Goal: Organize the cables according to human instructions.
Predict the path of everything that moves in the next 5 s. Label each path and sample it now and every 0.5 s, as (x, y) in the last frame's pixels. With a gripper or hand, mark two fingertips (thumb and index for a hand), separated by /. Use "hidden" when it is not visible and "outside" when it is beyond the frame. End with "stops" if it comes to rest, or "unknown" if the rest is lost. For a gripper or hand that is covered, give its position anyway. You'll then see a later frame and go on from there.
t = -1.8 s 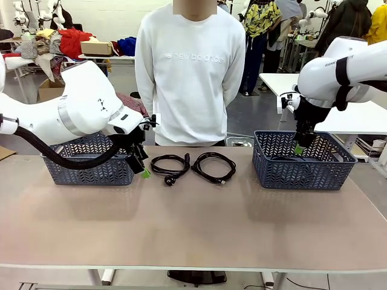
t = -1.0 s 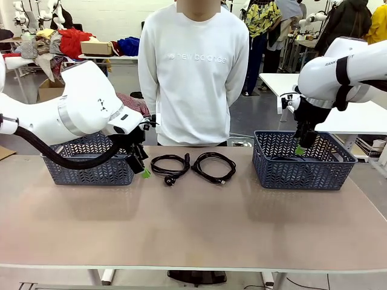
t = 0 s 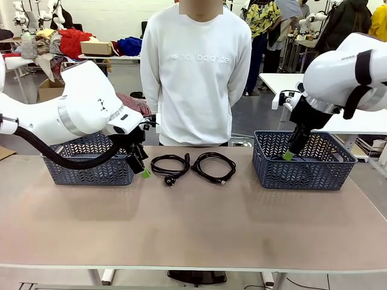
hand on the right: outside outside outside (228, 141)/(229, 146) (243, 116)/(244, 121) (270, 114)/(281, 123) outside outside outside outside (277, 124)/(286, 136)
robot's right gripper: (291, 145)/(286, 159) (272, 162)/(264, 178) (257, 175)/(250, 193) (257, 175)/(250, 193) (257, 175)/(250, 193) (257, 175)/(250, 193) (257, 175)/(250, 193) (256, 174)/(249, 192) (244, 164)/(236, 178) (230, 159)/(222, 171) (227, 159)/(219, 170)

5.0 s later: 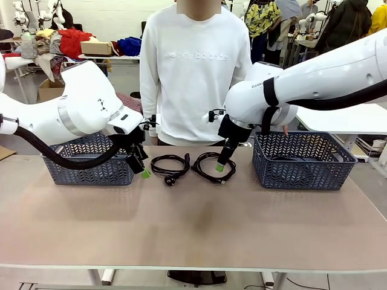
coiled black cable with metal connector: (213, 168) (213, 168) (213, 168) (213, 168) (213, 168) (213, 168) (214, 168) (213, 167) (215, 165) (220, 154) (230, 140)
robot's right gripper: (227, 159)/(219, 170) (226, 159)/(218, 171) (219, 164)/(209, 175) (215, 167)/(205, 177) (211, 169)/(200, 180) (209, 173)/(201, 182) (206, 177)/(203, 180) (206, 177)/(204, 179) (210, 174)/(208, 175) (216, 165)/(215, 166) (227, 147)/(227, 149)

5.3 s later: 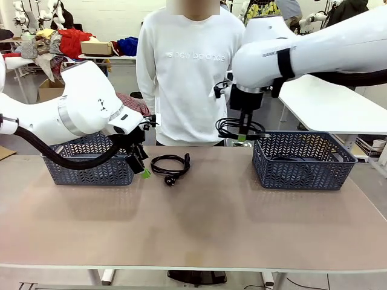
coiled black cable with metal connector: (241, 129) (258, 132) (275, 135) (292, 138) (292, 150) (291, 162) stops
robot's right gripper: (243, 139)/(242, 141) (273, 141)/(273, 143) (290, 143)/(289, 145) (293, 148)/(293, 149) (295, 149)/(294, 154) (295, 142)/(293, 155) (295, 141)/(293, 155) (295, 140)/(292, 154) (288, 136)/(282, 148) (278, 140)/(269, 153) (267, 158)/(257, 174)

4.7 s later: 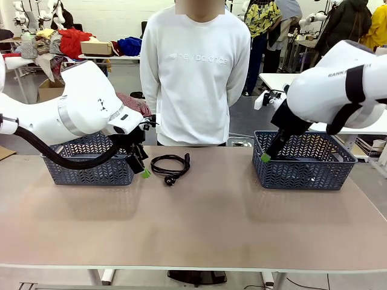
robot's left gripper: (147, 177)/(147, 159) (147, 177)/(147, 159) (147, 177)/(147, 159) (147, 177)/(147, 159) (147, 177)/(147, 159) (147, 177)/(147, 159) (148, 177)/(147, 159) (164, 171)/(159, 156) (180, 170)/(172, 155) (187, 170)/(178, 156) (187, 171)/(178, 157)
robot's right gripper: (274, 146)/(263, 160) (264, 164)/(253, 180) stops

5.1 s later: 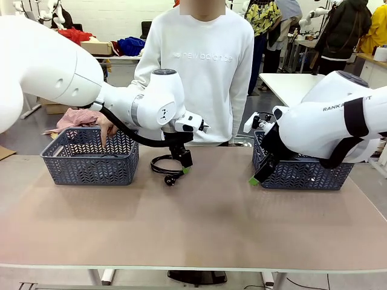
coiled black power cord with round plug: (171, 168) (171, 168) (171, 168) (171, 168) (171, 168) (171, 168) (171, 168) (174, 167) (173, 165) (172, 148) (167, 129)
hand on the left: (111, 135)/(104, 149) (109, 136)/(102, 149) (108, 137)/(101, 150) (109, 137)/(102, 150) (109, 137)/(103, 149) (109, 136)/(102, 149) (109, 135)/(102, 148) (109, 135)/(102, 148) (109, 134)/(102, 148) (125, 117)/(121, 126) (154, 132)/(149, 138)
robot's left gripper: (187, 172)/(178, 158) (192, 177)/(178, 166) (196, 176)/(180, 166) (194, 176)/(179, 167) (194, 177)/(179, 167) (192, 178)/(180, 170) (189, 176)/(183, 172) (186, 174)/(184, 172) (185, 172)/(183, 170) (186, 156)/(183, 154) (178, 135)/(175, 133)

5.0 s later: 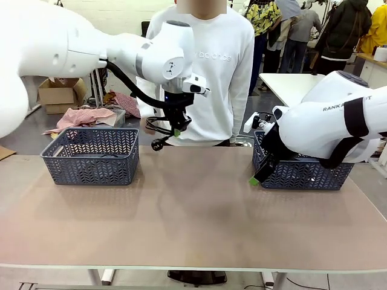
coiled black power cord with round plug: (167, 129) (151, 117) (129, 120) (126, 122) (121, 125) (110, 130) (101, 134) (99, 138) (98, 142) (98, 154) (98, 161)
hand on the left: (154, 132)/(149, 138) (162, 150)/(158, 157) (161, 152)/(158, 159) outside outside outside outside outside outside outside outside
robot's left gripper: (178, 135)/(175, 133) (157, 123)/(156, 121) (132, 127)/(132, 124) (124, 129)/(125, 127) (126, 130)/(126, 128) (117, 134)/(117, 132) (101, 140)/(102, 138) (99, 144)/(100, 142) (97, 149)/(99, 145) (93, 155)/(98, 145) (91, 154)/(98, 140)

